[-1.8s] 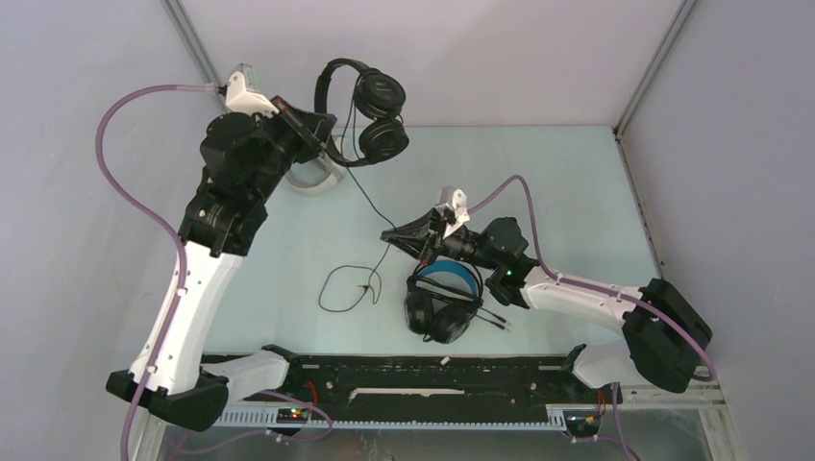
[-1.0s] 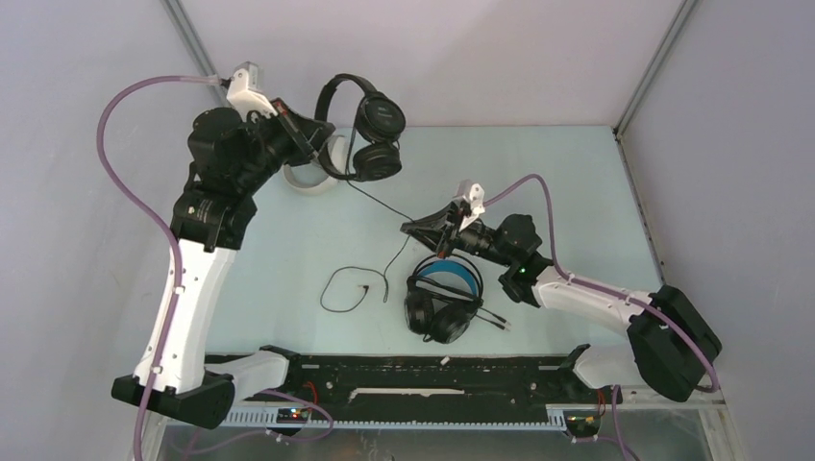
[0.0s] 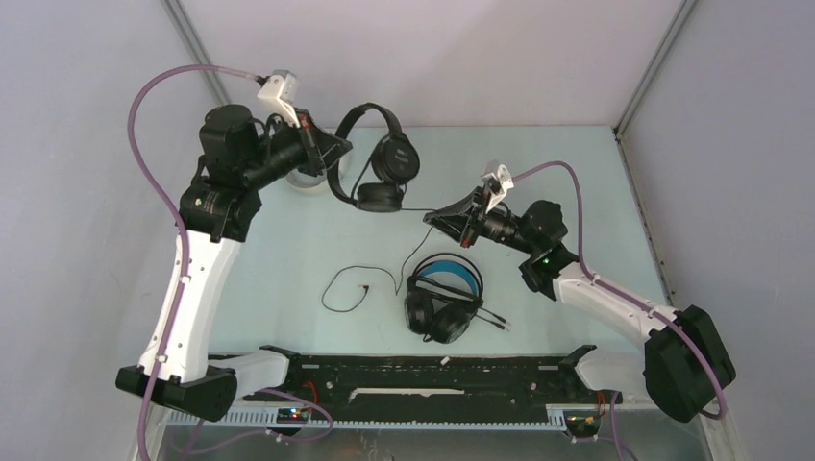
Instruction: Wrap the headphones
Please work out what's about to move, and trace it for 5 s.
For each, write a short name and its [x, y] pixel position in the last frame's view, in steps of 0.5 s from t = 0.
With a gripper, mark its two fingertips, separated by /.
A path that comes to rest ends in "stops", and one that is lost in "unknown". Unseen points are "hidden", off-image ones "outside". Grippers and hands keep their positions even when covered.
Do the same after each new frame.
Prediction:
black wired headphones: [374, 160] [369, 210] [363, 224] [364, 224] [362, 219] [364, 210] [366, 194] [368, 178] [367, 169] [368, 160] [366, 156]
robot's left gripper: [350, 143]/[350, 143] [350, 176]/[350, 176] [348, 180]/[348, 180] [345, 178]/[345, 178] [340, 170]/[340, 170] [334, 170]/[334, 170] [337, 166]/[337, 166] [325, 159]/[325, 159] [323, 156]/[323, 156] [321, 152]/[321, 152] [321, 148]/[321, 148]
robot's right gripper: [425, 215]/[425, 214] [424, 223]/[424, 222] [416, 230]/[416, 230] [414, 232]/[414, 232] [402, 226]/[402, 226] [393, 206]/[393, 206] [383, 185]/[383, 185] [366, 192]/[366, 192] stops

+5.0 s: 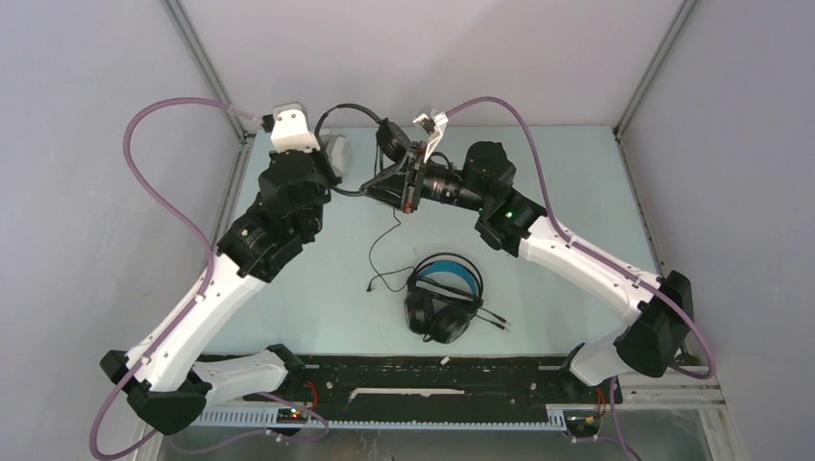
black wired headphones: [365, 155] [368, 154] [371, 154] [374, 146] [380, 147] [384, 145] [388, 142] [389, 139] [391, 136] [384, 133] [390, 144]
robot's left gripper: [321, 148]/[321, 148] [328, 150]/[328, 150] [330, 153]/[330, 153] [332, 147]/[332, 147] [338, 142]/[338, 142] [342, 142]/[342, 142] [349, 142]/[349, 142] [350, 139]/[350, 139] [353, 139]/[353, 139] [349, 136]/[349, 136] [354, 146]/[354, 146]
robot's right gripper: [361, 188]/[361, 187] [354, 186]/[355, 185] [365, 201]/[366, 198] [372, 200]/[374, 197] [375, 197]/[376, 194] [380, 198]/[380, 197] [380, 200]/[383, 197] [383, 204]/[392, 191] [383, 195]/[390, 183] [395, 207]/[405, 191] [380, 223]/[392, 196]

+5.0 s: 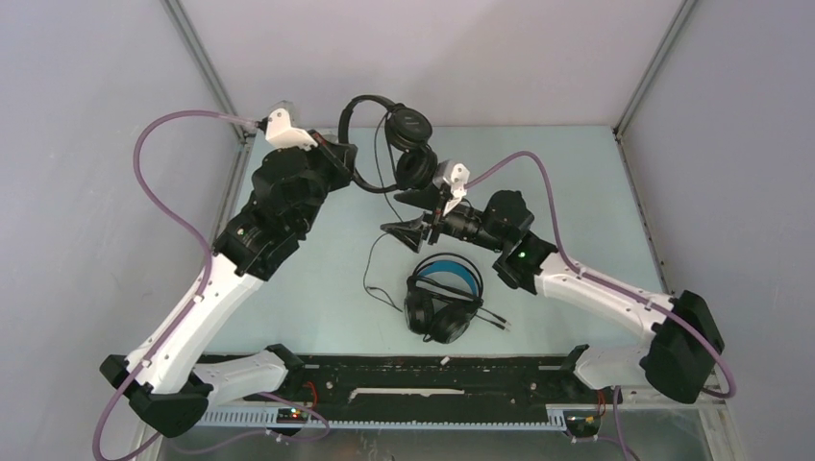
black wired headphones: [390, 144] [392, 142] [391, 140] [383, 140] [401, 182] [401, 232] [395, 240] [387, 236] [385, 234] [382, 224] [377, 209]
robot's left gripper: [354, 147]/[354, 147] [358, 144]/[358, 144] [355, 143]/[355, 143] [346, 142]/[346, 142] [369, 161]/[369, 161] [385, 193]/[385, 193] [389, 201]/[389, 201] [380, 190]/[380, 190] [377, 188]/[377, 188] [370, 181]/[370, 181] [352, 172]/[352, 172]
robot's right gripper: [381, 224]/[394, 196] [367, 228]/[376, 206] [395, 218]/[395, 218] [415, 207]/[415, 207] [423, 211]/[423, 211] [434, 254]/[434, 254] [438, 255]/[438, 255] [435, 258]/[435, 258] [431, 246]/[431, 246] [431, 222]/[431, 222] [414, 203]/[414, 203]

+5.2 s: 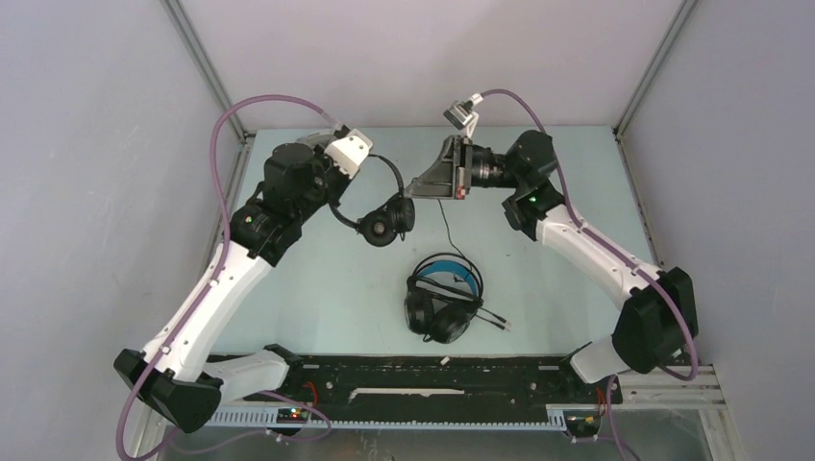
black wired headphones: [376, 204] [373, 181] [369, 155] [373, 147] [377, 140] [379, 136] [378, 129] [379, 126] [379, 126] [382, 124] [380, 117]
robot's left gripper: [346, 167]/[346, 167] [334, 162]/[334, 162] [330, 152]/[330, 152] [333, 148]/[333, 148] [336, 143]/[336, 143] [342, 143]/[342, 143] [348, 138]/[348, 138] [353, 133]/[353, 133] [353, 133]/[353, 133] [355, 133]/[355, 133] [344, 115]/[344, 115]
robot's right gripper: [403, 192]/[403, 192] [365, 189]/[366, 188] [363, 206]/[365, 204] [370, 197]/[372, 194] [362, 207]/[364, 204] [369, 209]/[373, 203] [365, 221]/[371, 208] [364, 236]/[369, 224] [359, 239]/[364, 227] [367, 230]/[368, 230] [399, 241]/[399, 241]

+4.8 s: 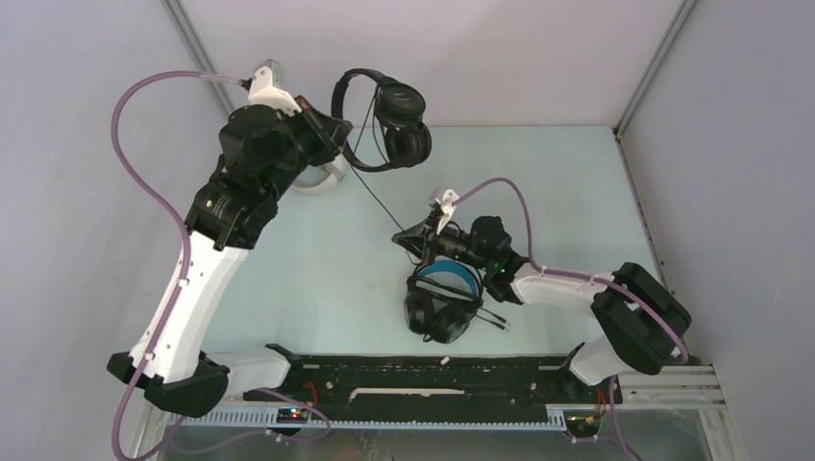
black wired headphones: [385, 121] [368, 108] [378, 168] [388, 227] [390, 228] [392, 221] [396, 213] [397, 201] [402, 188] [402, 180] [402, 174]
robot's left gripper: [348, 123]/[348, 123] [327, 111]/[327, 111] [342, 149]/[342, 149] [368, 202]/[368, 202] [358, 190]/[358, 190] [357, 187]/[357, 187] [356, 183]/[356, 183] [357, 179]/[357, 179] [361, 177]/[361, 177] stops
robot's right gripper: [394, 235]/[394, 235] [403, 262]/[403, 262] [436, 233]/[436, 233] [453, 211]/[453, 211] [452, 208]/[452, 208] [430, 204]/[431, 204] [400, 209]/[401, 209] [389, 212]/[391, 211] [390, 210]/[393, 209] [396, 212]/[400, 210] [401, 214]/[405, 212]

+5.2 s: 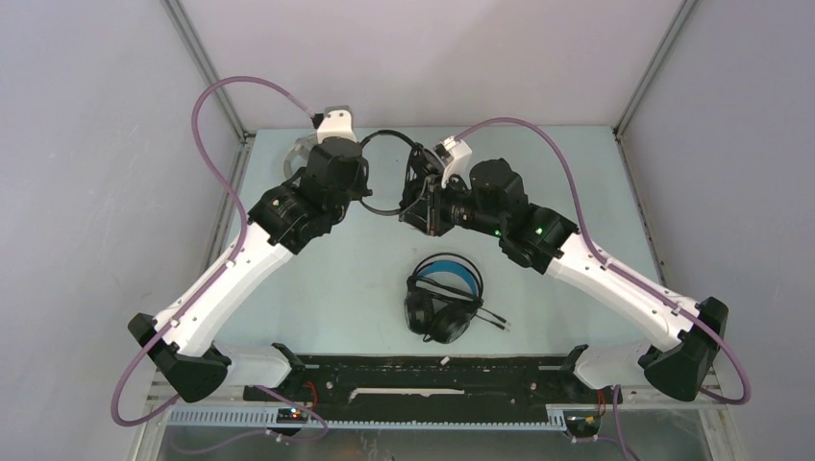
black wired headphones: [401, 173] [401, 172] [402, 171] [400, 173] [395, 177] [385, 204] [383, 222] [383, 230] stops
robot's left gripper: [358, 172]/[358, 172] [360, 172]/[360, 172] [359, 172]/[359, 172] [359, 172]/[359, 172] [352, 177]/[352, 177] [343, 212]/[343, 212] [348, 228]/[348, 228] [346, 238]/[358, 234] [329, 170]/[364, 160] [305, 166]/[341, 169] [307, 175]/[343, 180]
robot's right gripper: [402, 214]/[405, 212] [404, 211]/[407, 210] [404, 211]/[410, 207] [407, 212]/[414, 207] [412, 219]/[436, 202] [430, 228]/[460, 207] [434, 229]/[465, 208] [434, 227]/[466, 208] [456, 222]/[493, 213] [497, 214]/[539, 214] [509, 211]/[550, 212]

